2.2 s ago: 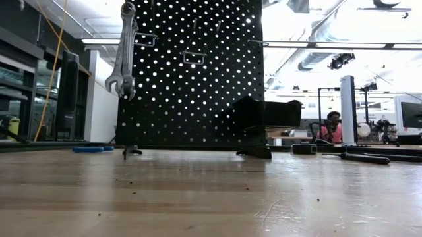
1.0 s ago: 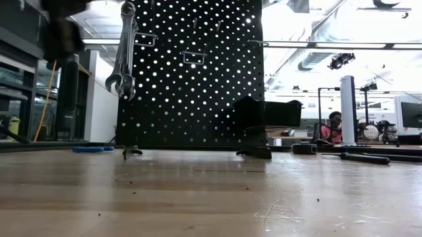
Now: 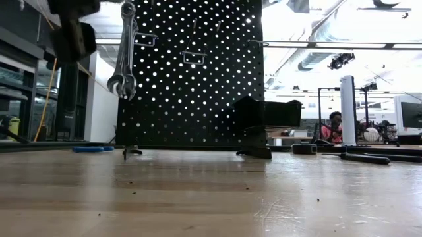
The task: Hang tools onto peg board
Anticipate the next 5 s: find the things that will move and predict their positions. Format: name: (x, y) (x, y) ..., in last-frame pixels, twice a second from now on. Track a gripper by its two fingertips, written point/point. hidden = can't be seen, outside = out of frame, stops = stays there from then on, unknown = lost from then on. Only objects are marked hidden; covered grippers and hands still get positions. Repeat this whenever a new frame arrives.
black and silver spirit level: hidden hidden hidden (129, 24) (130, 48) (131, 63) (134, 68) (139, 71) stops
robot's left gripper: outside outside (153, 11)/(154, 3) (155, 36)/(157, 29) (157, 53)/(159, 48) (142, 71)/(144, 69) (143, 80)/(150, 75) (124, 91)/(131, 80) (44, 78)/(44, 48) outside outside
robot's right gripper: outside outside outside outside outside outside outside outside outside (357, 97)/(377, 101) (348, 164)/(369, 161)

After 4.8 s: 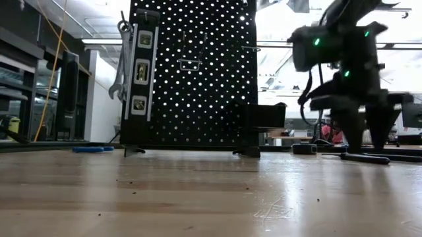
black-handled wire stripper: (373, 158) (373, 159) (373, 161) (373, 161) (373, 161) (373, 162) (381, 164) (386, 165) stops
robot's left gripper: outside outside (53, 33)/outside (91, 25)/outside (86, 28)/outside (88, 25)/outside (89, 25)/outside (54, 4)/outside (187, 15)/(188, 14) (353, 90)/(353, 90) (336, 136)/(336, 136)
robot's right gripper: (358, 153)/(379, 150) (360, 175)/(371, 172) (365, 158)/(366, 158) (369, 121)/(369, 121) (361, 149)/(361, 149) (324, 161)/(324, 161) (323, 157)/(323, 157) (363, 116)/(363, 116) (421, 97)/(421, 97) (409, 57)/(409, 57) (401, 52)/(401, 52)

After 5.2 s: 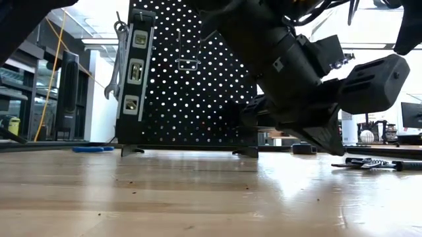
black-handled wire stripper: (386, 165) (386, 164) (389, 165) (390, 165) (371, 165) (365, 165) (380, 165) (386, 167) (382, 165) stops
robot's left gripper: (337, 136)/(337, 136) (343, 156)/(343, 156) (344, 188)/(344, 188) (348, 198)/(348, 198) (356, 195)/(356, 195) (355, 194)/(355, 194) (353, 194)/(353, 194) (355, 186)/(355, 186) (329, 108)/(329, 108) outside (399, 117)/(399, 117)
robot's right gripper: (398, 52)/(398, 52) (401, 52)/(401, 52) outside outside (383, 160)/outside (352, 136)/(394, 147) (382, 179)/outside (414, 183)/(421, 184) (411, 132)/(412, 132) outside outside

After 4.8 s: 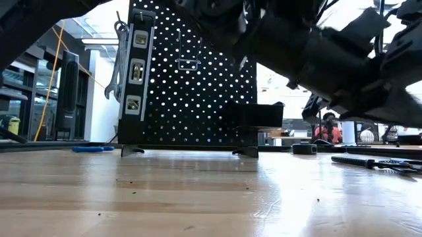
black and silver spirit level: (136, 72) (136, 72) (136, 72) (136, 72) (136, 72) (136, 72) (136, 72) (136, 72) (136, 72) (136, 72) (146, 72)
black-handled wire stripper: (382, 165) (382, 165) (384, 164) (390, 165) (395, 167) (400, 168) hidden hidden (410, 163) stops
robot's left gripper: outside outside (413, 154)/(413, 154) (407, 191)/(407, 191) outside outside (421, 207)/(421, 207) outside (362, 113)/(362, 113) (376, 69)/(376, 69) (358, 96)/(358, 96)
robot's right gripper: outside outside outside outside outside (390, 155)/outside outside outside outside outside outside

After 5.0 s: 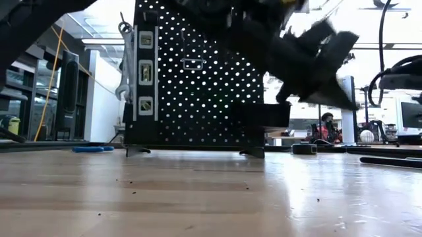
black and silver spirit level: (146, 72) (144, 72) (135, 71) (138, 71) stops
black-handled wire stripper: (410, 163) (410, 163) (399, 166) (399, 173) (399, 178) (389, 180) (358, 182) (234, 180) (208, 179) stops
robot's left gripper: (358, 96)/(358, 96) (376, 39)/(376, 39) outside outside (412, 46)/(412, 46) outside (296, 218)/(296, 218) (181, 148)/(181, 148) (163, 49)/(163, 49) (133, 60)/(133, 60) (126, 65)/(126, 65)
robot's right gripper: outside outside (399, 167)/(399, 167) (303, 166)/(303, 166) (368, 92)/(368, 92) outside outside (374, 113)/(374, 113) (254, 131)/(254, 131) (274, 165)/(274, 165) (267, 152)/(267, 152)

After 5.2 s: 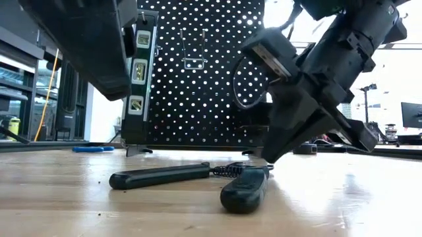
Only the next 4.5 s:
black-handled wire stripper: (211, 180) (211, 176) (187, 180) (184, 180) (183, 180) (181, 180) (176, 180) (171, 180) hidden hidden
robot's left gripper: (131, 63)/(131, 63) (136, 62)/(136, 62) (100, 13)/(100, 13) (98, 56)/(99, 39) (135, 102)/(127, 68) (115, 155)/(115, 149) (87, 199)/(89, 216) (77, 200)/(77, 204) (93, 88)/(93, 83) outside
robot's right gripper: (265, 157)/(265, 157) (268, 172)/(268, 172) (275, 204)/(275, 204) (271, 202)/(271, 202) (268, 200)/(268, 201) (265, 199)/(265, 199) (264, 199)/(264, 199) (267, 161)/(267, 161) (280, 63)/(280, 63) outside

